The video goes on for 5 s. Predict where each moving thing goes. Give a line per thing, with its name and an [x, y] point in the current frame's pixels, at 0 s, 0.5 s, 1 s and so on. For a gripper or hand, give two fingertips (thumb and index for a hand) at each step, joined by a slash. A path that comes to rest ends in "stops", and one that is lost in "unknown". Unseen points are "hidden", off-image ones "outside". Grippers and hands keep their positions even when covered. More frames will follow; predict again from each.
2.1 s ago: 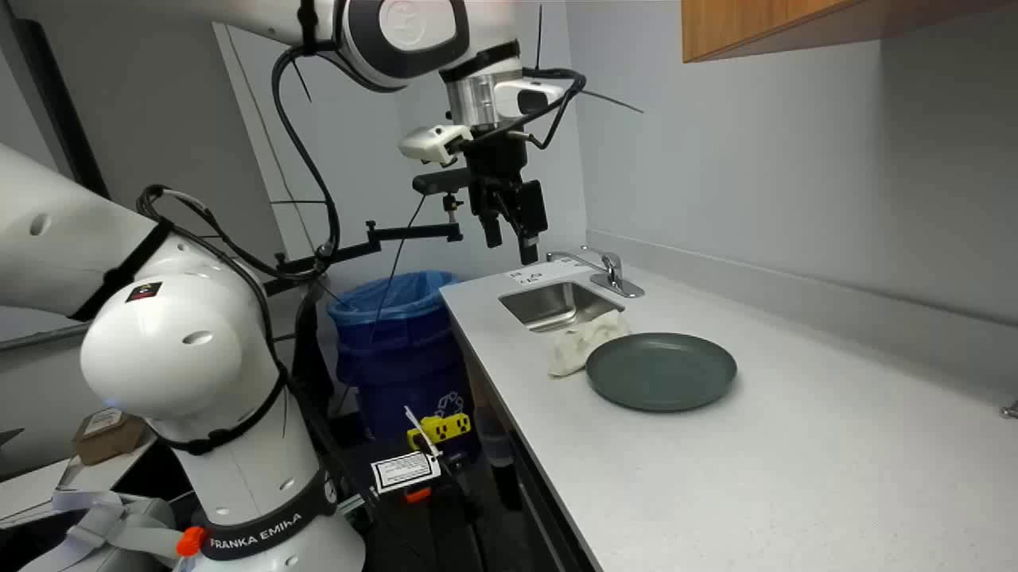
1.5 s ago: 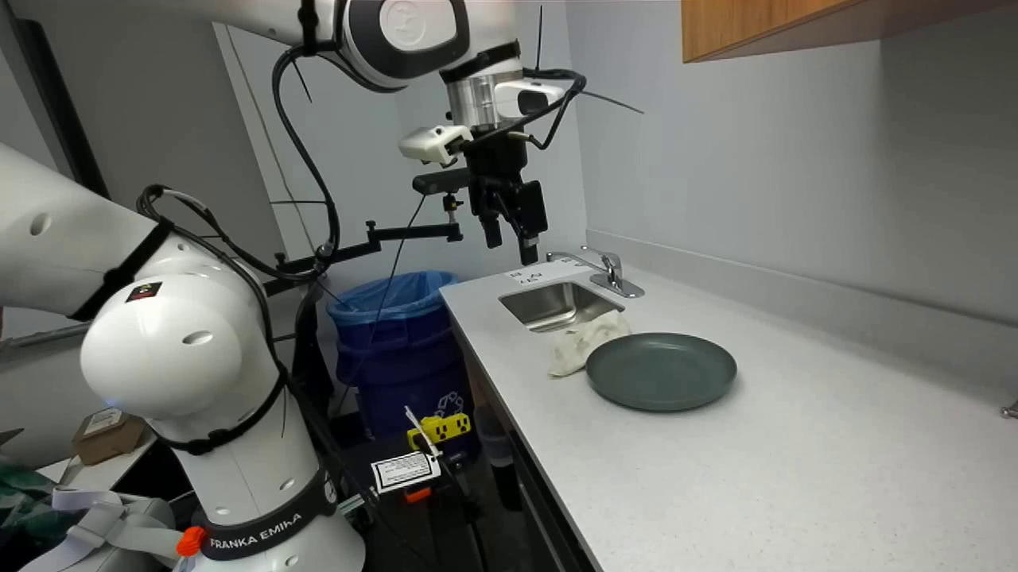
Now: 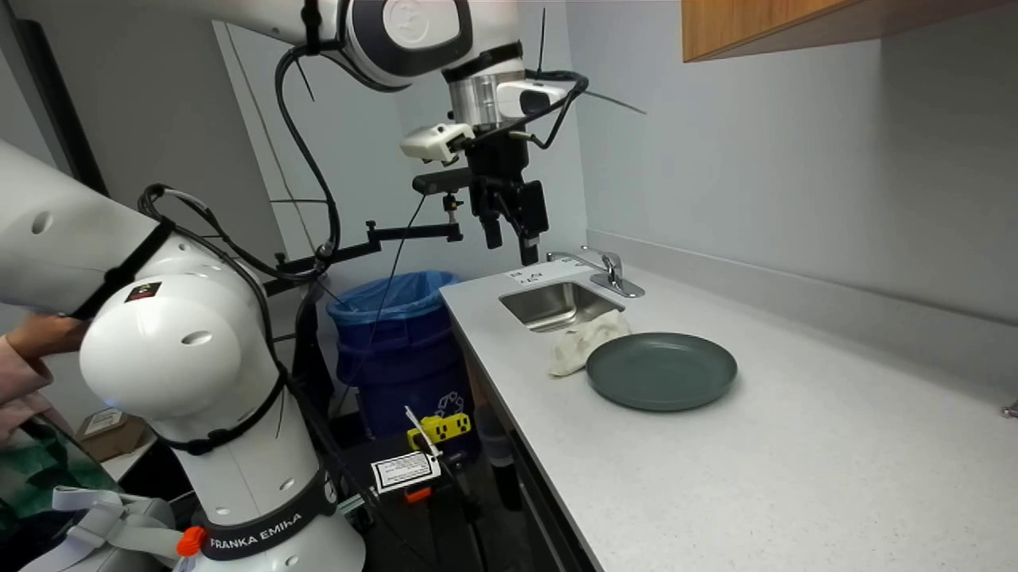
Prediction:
human hand: [83, 311]/[105, 319] [30, 280]/[74, 288] [66, 270]/[103, 274] outside outside [59, 304]/[99, 319] [82, 311]/[119, 326] [118, 327]/[150, 341] [136, 345]/[163, 359] stops
gripper: [532, 262]/[499, 248] [588, 199]/[548, 193] [593, 201]/[553, 195] [581, 241]/[542, 233] [585, 267]/[545, 259] [581, 275]/[541, 267] [582, 276]/[543, 268] [606, 289]/[565, 288] [610, 306]/[571, 305] [609, 334]/[571, 330] [609, 338]/[585, 335]

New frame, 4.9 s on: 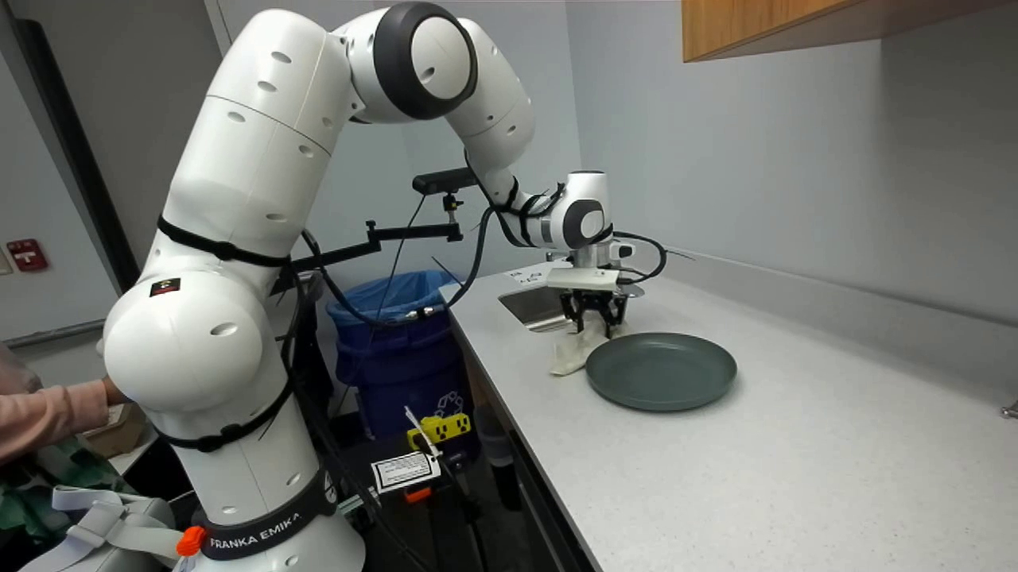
white cloth: [587, 342] [599, 328] [611, 299] [617, 293] [625, 304] [626, 309] [622, 311] [618, 315] [624, 321] [629, 339] [627, 359]
human hand: [138, 350]/[167, 365] [96, 330]/[134, 343] [37, 315]/[88, 331] [41, 364]/[91, 379] [62, 394]/[107, 404] [49, 363]/[98, 371] [48, 324]/[97, 335] [95, 360]/[136, 377] [125, 389]/[157, 405] [143, 400]/[173, 419] [157, 392]/[186, 408]
gripper: [609, 339]/[582, 336] [614, 322]/[609, 322] [622, 282]/[619, 282] [636, 274]/[633, 274] [649, 291]/[646, 291] [639, 294]/[636, 293] [638, 294]/[635, 293] [634, 300]/[632, 300] [640, 309]/[637, 308] [647, 327]/[644, 326] [642, 352]/[640, 351]

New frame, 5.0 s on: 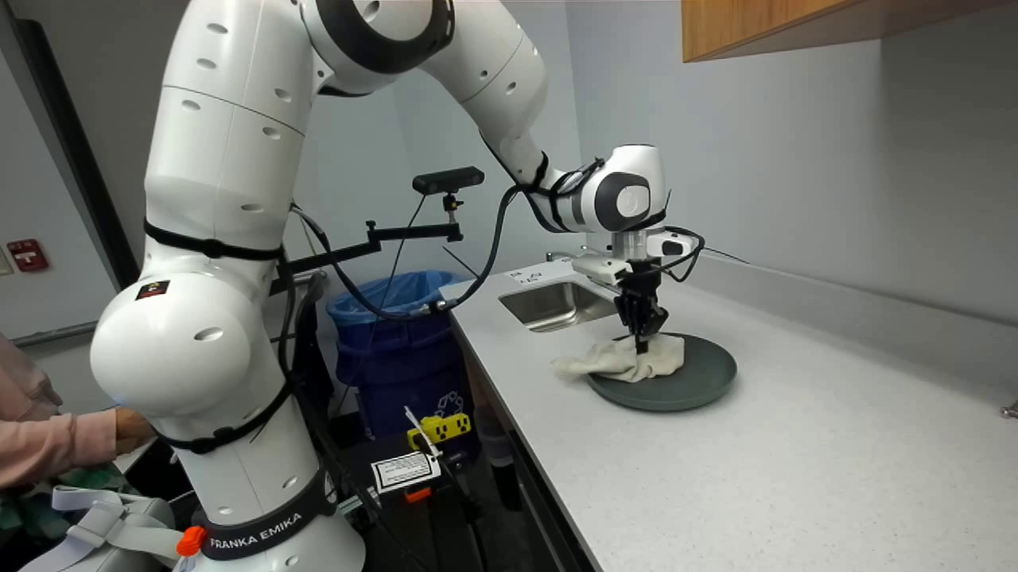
white cloth: [627, 359] [629, 343] [638, 346] [655, 351] [671, 356] [657, 358] [643, 360] [633, 339] [645, 350] [663, 361] [642, 360]
human hand: [157, 392]/[186, 408] [146, 374]/[176, 392] [116, 415]/[143, 435] [91, 415]/[122, 431] [67, 415]/[102, 426] [98, 399]/[131, 411] [129, 382]/[159, 396] [119, 382]/[146, 401] [68, 392]/[104, 411] [64, 399]/[102, 414] [102, 385]/[139, 402]
gripper: [642, 352]/[640, 351] [641, 333]/[639, 332] [653, 338]/[651, 337] [669, 368]/[667, 367] [685, 345]/[684, 345] [674, 362]/[673, 362] [655, 360]/[654, 360] [646, 319]/[645, 318] [655, 339]/[654, 338] [678, 347]/[677, 347] [656, 342]/[655, 342]

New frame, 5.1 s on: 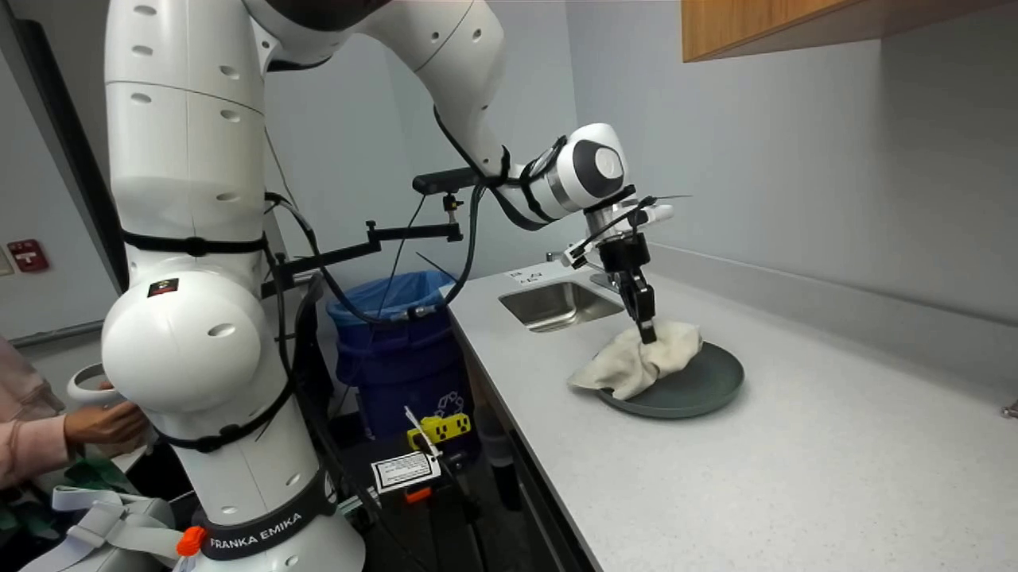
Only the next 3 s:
white cloth: [638, 359] [614, 328] [589, 294] [590, 335] stops
human hand: [108, 383]/[145, 400] [110, 298]/[143, 314] [100, 304]/[137, 319] [58, 296]/[104, 307] [0, 273]/[22, 284] outside outside
gripper: [651, 341]/[650, 341] [629, 310]/[627, 309] [603, 274]/[601, 273] [596, 290]/[582, 285] [584, 283]/[555, 275] [568, 255]/[538, 256] [563, 235]/[536, 244]

